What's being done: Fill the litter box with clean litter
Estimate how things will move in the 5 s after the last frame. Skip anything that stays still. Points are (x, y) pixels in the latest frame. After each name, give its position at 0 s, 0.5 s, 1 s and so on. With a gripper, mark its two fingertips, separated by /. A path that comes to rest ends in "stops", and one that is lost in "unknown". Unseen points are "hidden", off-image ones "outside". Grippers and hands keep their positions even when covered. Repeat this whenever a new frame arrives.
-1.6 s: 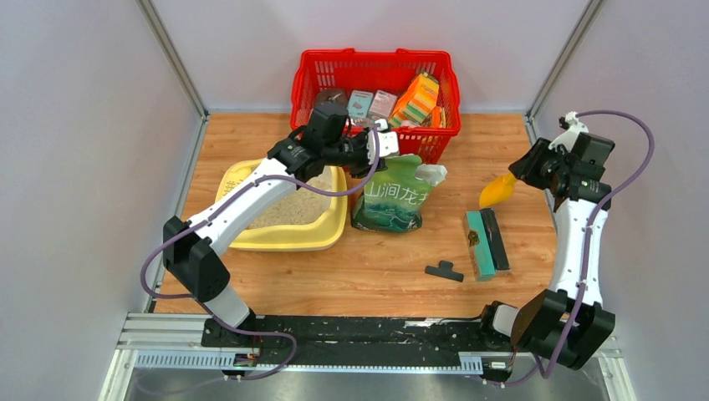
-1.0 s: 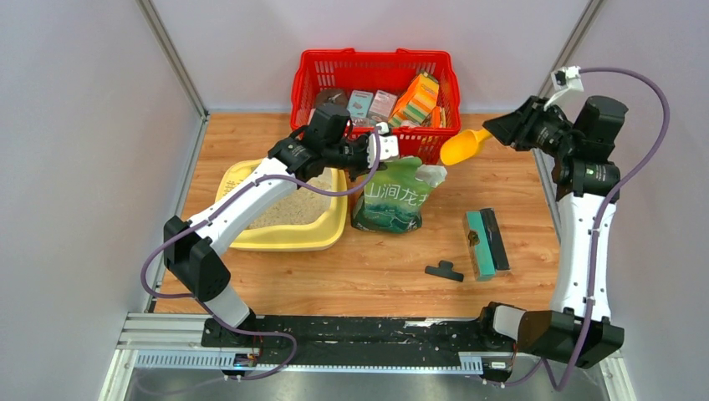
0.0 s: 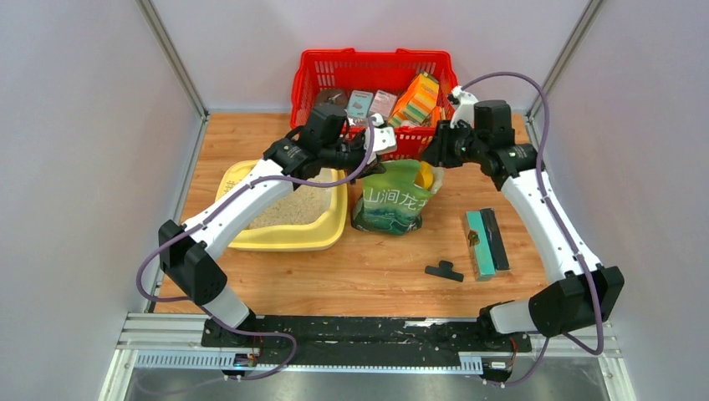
yellow scoop: (425, 174) hidden hidden hidden (431, 166) (446, 157) (456, 155) (460, 152) (454, 151) (404, 151) (327, 155)
green litter bag: (393, 197) (388, 197) (382, 196) (382, 195) (401, 187) (400, 185) stops
robot's left gripper: (386, 171)/(386, 171) (380, 172)/(380, 172) (379, 169)/(379, 169) (382, 165)/(382, 165) (393, 153)/(393, 153) (390, 151)/(390, 151) (389, 151)/(389, 151) (385, 139)/(386, 144) (364, 118)/(369, 131) (309, 135)/(315, 147) (272, 184)/(278, 197)
robot's right gripper: (421, 156)/(427, 156) (399, 158)/(406, 156) (384, 154)/(390, 153) (395, 153)/(399, 155) (440, 149)/(442, 153) (471, 136)/(472, 141) (480, 138)/(480, 143) (490, 135)/(489, 141) (485, 131)/(483, 137) (425, 123)/(425, 129) (339, 123)/(341, 127)

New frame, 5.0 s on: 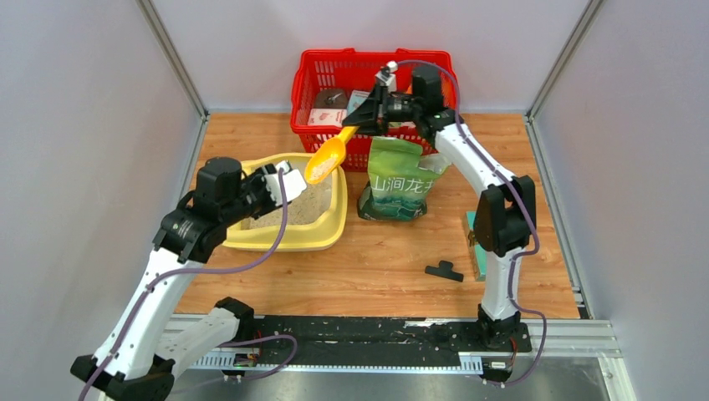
yellow scoop: (329, 155) (304, 158) (289, 152) (453, 69) (477, 186) (459, 220) (455, 223) (450, 219) stops
robot's left gripper: (273, 179)/(280, 192) (260, 212)/(267, 225) (283, 219)/(287, 233) (318, 191)/(322, 204) (323, 187)/(326, 200) (321, 191)/(324, 204) (323, 188)/(327, 201) (349, 138)/(357, 162) (378, 137)/(383, 161) (390, 156)/(390, 156) (380, 170)/(380, 170)
robot's right gripper: (345, 122)/(346, 127) (300, 131)/(304, 130) (285, 137)/(288, 131) (456, 61)/(465, 56) (475, 175)/(481, 175) (457, 195)/(463, 197) (458, 178)/(476, 185) (448, 145)/(466, 155) (442, 160)/(456, 170) (443, 171)/(443, 171) (432, 179)/(432, 179)

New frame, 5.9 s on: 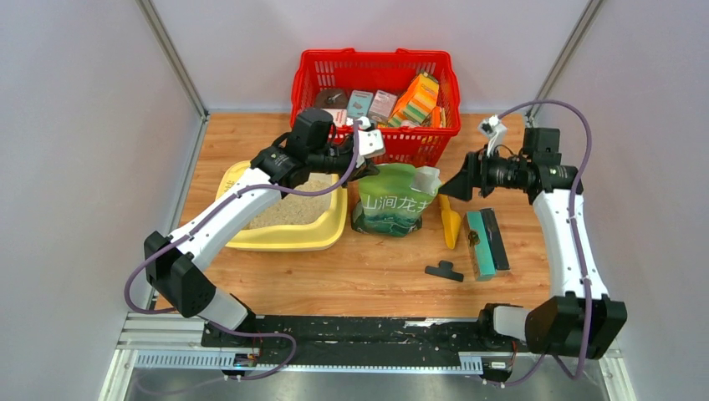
robot's left gripper: (379, 172)/(379, 172) (378, 172)/(378, 172) (377, 173)/(377, 173) (376, 175)/(376, 175) (352, 151)/(356, 162) (362, 143)/(366, 150) (393, 154)/(394, 162) (415, 166)/(416, 172) (423, 168)/(423, 174) (391, 135)/(394, 142) (391, 150)/(393, 157)
robot's right gripper: (439, 190)/(453, 182) (429, 217)/(439, 198) (422, 207)/(431, 189) (418, 207)/(422, 198) (412, 204)/(412, 204) (413, 207)/(413, 207) (412, 208)/(412, 208) (410, 207)/(410, 207) (410, 205)/(410, 205) (407, 204)/(414, 192) (411, 197)/(412, 196)

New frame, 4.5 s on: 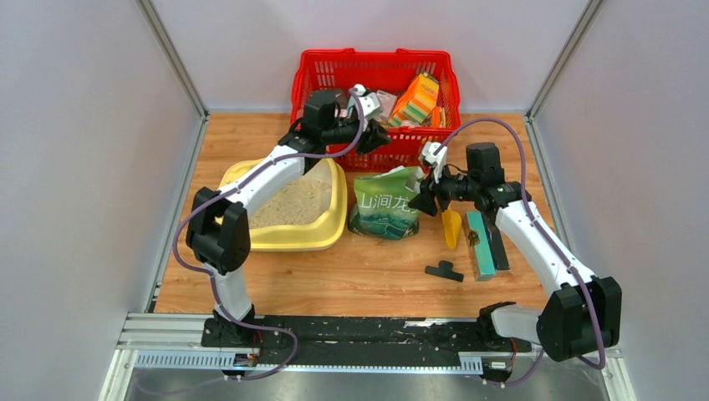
robot's left gripper: (390, 135)/(393, 142) (392, 150)/(394, 157) (417, 164)/(417, 171) (422, 178)/(422, 181) (423, 180)/(423, 181) (424, 175)/(424, 177) (423, 176)/(423, 177) (425, 171)/(425, 173) stops
robot's right gripper: (407, 204)/(414, 192) (411, 197)/(412, 196) (413, 198)/(413, 197) (417, 196)/(417, 195) (422, 198)/(428, 187) (426, 203)/(435, 186) (424, 195)/(431, 177) (423, 206)/(426, 189) (422, 203)/(426, 186) (419, 195)/(424, 178) (415, 193)/(419, 180)

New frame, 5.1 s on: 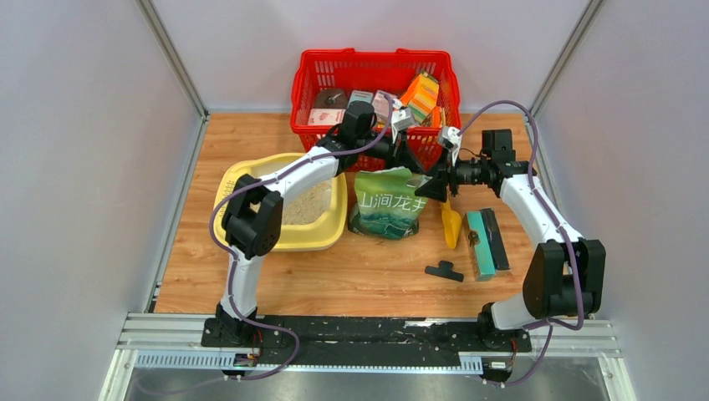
robot's left gripper: (424, 171)/(425, 172) (422, 167)/(422, 167) (373, 153)/(377, 159) (353, 173)/(356, 185) (380, 184)/(381, 188) (375, 183)/(375, 183) (375, 190)/(375, 190) (368, 185)/(369, 184) (339, 168)/(344, 183) (382, 180)/(378, 199) (388, 180)/(382, 198)
robot's right gripper: (415, 192)/(418, 180) (412, 189)/(414, 184) (412, 189)/(412, 189) (411, 185)/(411, 185) (411, 187)/(411, 187) (413, 185)/(413, 185) (413, 194)/(413, 194) (413, 190)/(413, 190) stops

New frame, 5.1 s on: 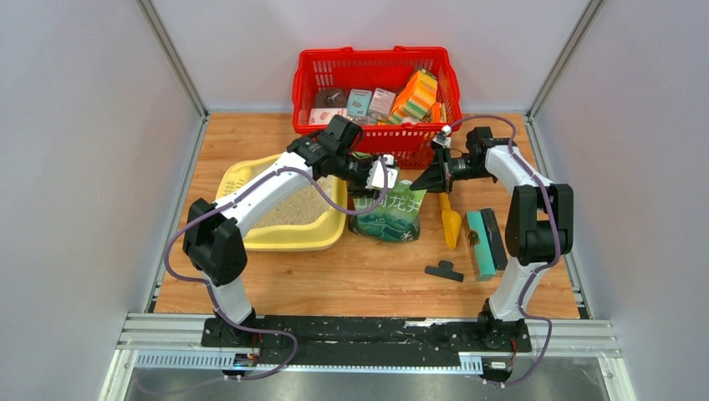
robot's left gripper: (388, 181)/(382, 199) (382, 193)/(380, 199) (382, 198)/(382, 198) (383, 196)/(383, 198) (382, 192)/(382, 195) (381, 193)/(382, 195) (381, 192)/(382, 195) (378, 191)/(380, 195) (368, 196)/(368, 196) (374, 193)/(374, 202) (407, 198)/(406, 209)
robot's right gripper: (411, 187)/(411, 187) (411, 187)/(411, 187) (442, 153)/(444, 153) (415, 217)/(418, 198) (406, 198)/(410, 178) (413, 178)/(423, 172) (409, 186)/(415, 186) stops

